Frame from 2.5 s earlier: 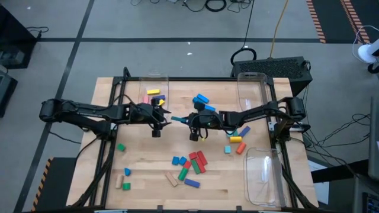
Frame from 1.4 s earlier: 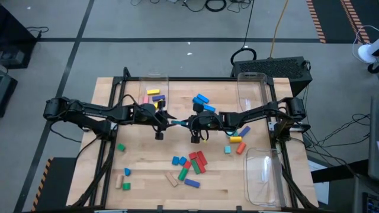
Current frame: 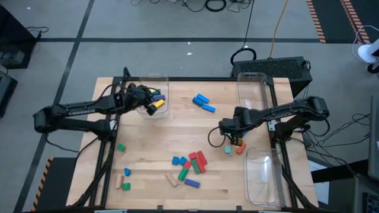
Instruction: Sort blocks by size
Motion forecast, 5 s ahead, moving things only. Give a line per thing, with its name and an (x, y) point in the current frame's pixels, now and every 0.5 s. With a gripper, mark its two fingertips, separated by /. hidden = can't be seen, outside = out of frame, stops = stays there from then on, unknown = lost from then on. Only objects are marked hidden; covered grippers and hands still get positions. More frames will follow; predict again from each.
teal long block: (155, 93) (153, 99) (152, 104) (150, 109) (150, 109) (150, 109) hidden hidden hidden hidden hidden
robot's left gripper: (152, 93)/(153, 95) (146, 91)/(148, 93) (146, 88)/(151, 91) (152, 82)/(157, 85) (156, 84)/(160, 88) (169, 96)/(171, 102) (183, 96)/(185, 101) (192, 99)/(194, 103) (196, 100)/(198, 105) (197, 101)/(199, 107) (198, 101)/(201, 107)
robot's right gripper: (235, 131)/(236, 124) (235, 130)/(238, 125) (232, 129)/(237, 126) (231, 130)/(236, 127) (229, 130)/(232, 129) (209, 119)/(210, 117) (207, 108)/(208, 105) (203, 106)/(204, 103) (203, 104)/(203, 101) (207, 101)/(208, 98) (204, 103)/(204, 100)

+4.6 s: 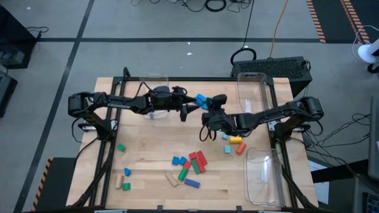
mint green long block: (205, 103) (203, 102) (203, 101) (203, 101) (197, 95) (179, 89) (162, 92) (154, 102) (152, 106) stops
robot's left gripper: (197, 100)/(199, 107) (200, 101)/(202, 107) (202, 100)/(204, 105) (202, 102)/(203, 103) (198, 97)/(199, 99) (173, 89)/(174, 90) (158, 91)/(159, 93) (151, 94)/(155, 98) (154, 86)/(159, 91) (157, 88)/(161, 94) (161, 90)/(165, 95)
robot's right gripper: (207, 101)/(207, 99) (203, 103)/(204, 100) (203, 103)/(204, 100) (203, 103)/(204, 100) (213, 104)/(217, 97) (233, 124)/(235, 116) (242, 137)/(242, 129) (243, 140)/(243, 133) (240, 131)/(239, 124) (248, 132)/(243, 126) (246, 134)/(243, 130)

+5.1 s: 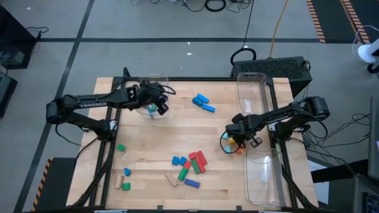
indigo long block: hidden hidden (211, 112) (205, 110) (198, 108) (195, 106) (193, 104) (183, 100) (163, 96) (155, 104) (152, 108)
robot's left gripper: (163, 91)/(168, 96) (181, 102)/(184, 108) (193, 108)/(196, 111) (195, 107)/(199, 110) (194, 106)/(199, 110) (193, 106)/(197, 109) (194, 106)/(195, 107) (184, 97)/(186, 98) (161, 94)/(163, 95) (151, 98)/(153, 99) (148, 96)/(154, 100)
robot's right gripper: (245, 133)/(243, 130) (227, 122)/(227, 119) (210, 113)/(211, 110) (205, 107)/(205, 105) (198, 108)/(198, 105) (196, 106)/(197, 104) (196, 107)/(196, 104) (205, 108)/(206, 97) (206, 128)/(206, 116) (206, 136)/(205, 124) (207, 143)/(207, 131)

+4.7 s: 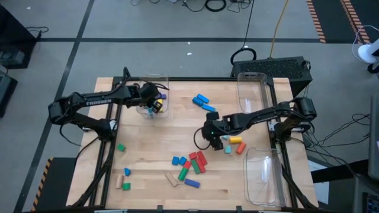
red long block: (200, 165) (200, 165) (200, 165) (200, 165) (200, 165) (203, 160) (208, 151) hidden hidden hidden hidden
red long block: (202, 157) (202, 157) (202, 157) (202, 157) (202, 157) hidden (213, 151) hidden hidden hidden hidden
robot's left gripper: (151, 98)/(153, 99) (150, 96)/(155, 101) (162, 106)/(166, 113) (171, 118)/(173, 126) (172, 119)/(174, 128) (173, 119)/(175, 127) (174, 119)/(176, 127) (174, 119)/(176, 127) (174, 119)/(176, 127) (175, 119)/(179, 126) (176, 119)/(179, 126)
robot's right gripper: (207, 139)/(205, 128) (208, 146)/(207, 134) (203, 148)/(205, 137) (201, 150)/(207, 142) (197, 158)/(203, 149) (202, 154)/(208, 145) (205, 148)/(211, 139) (203, 150)/(209, 141) (206, 148)/(208, 145) (199, 138)/(200, 135) (194, 126)/(196, 123)

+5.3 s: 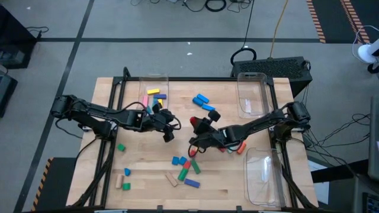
red long block: (194, 123) (188, 134) (187, 143) (187, 144) (188, 145) (189, 147) (190, 136) (174, 108) (161, 98) hidden hidden
robot's left gripper: (175, 116)/(178, 124) (177, 122)/(178, 131) (185, 131)/(183, 140) (196, 135)/(193, 144) (195, 145)/(191, 152) (192, 150)/(191, 153) (194, 137)/(194, 139) (173, 108)/(175, 110) (152, 100)/(154, 101) stops
robot's right gripper: (192, 120)/(194, 118) (181, 135)/(181, 132) (183, 147)/(182, 143) (184, 146)/(183, 143) (187, 150)/(185, 147) (189, 152)/(186, 147) (192, 146)/(186, 135) (202, 129)/(203, 117) (209, 131)/(211, 121) (207, 141)/(211, 133) (217, 147)/(221, 139)

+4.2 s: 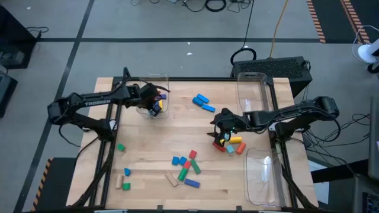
red long block: (219, 146) (219, 146) (219, 146) (217, 142) (213, 132) (207, 125) (202, 121) (198, 118) (198, 116) (198, 115) hidden
robot's left gripper: (152, 102)/(154, 103) (151, 102)/(153, 104) (156, 99)/(158, 102) (171, 105)/(172, 109) (187, 119)/(188, 123) (193, 118)/(196, 125) (194, 114)/(197, 120) (195, 115)/(197, 119) (197, 114)/(197, 115) (196, 113)/(197, 114) (189, 105)/(190, 106)
robot's right gripper: (207, 134)/(210, 125) (212, 144)/(216, 135) (218, 149)/(222, 141) (219, 146)/(221, 141) (214, 132)/(215, 129) (208, 125)/(209, 122) (201, 120)/(202, 116) (199, 118)/(200, 115) (199, 116)/(200, 113) (198, 118)/(200, 112) (205, 116)/(208, 109)

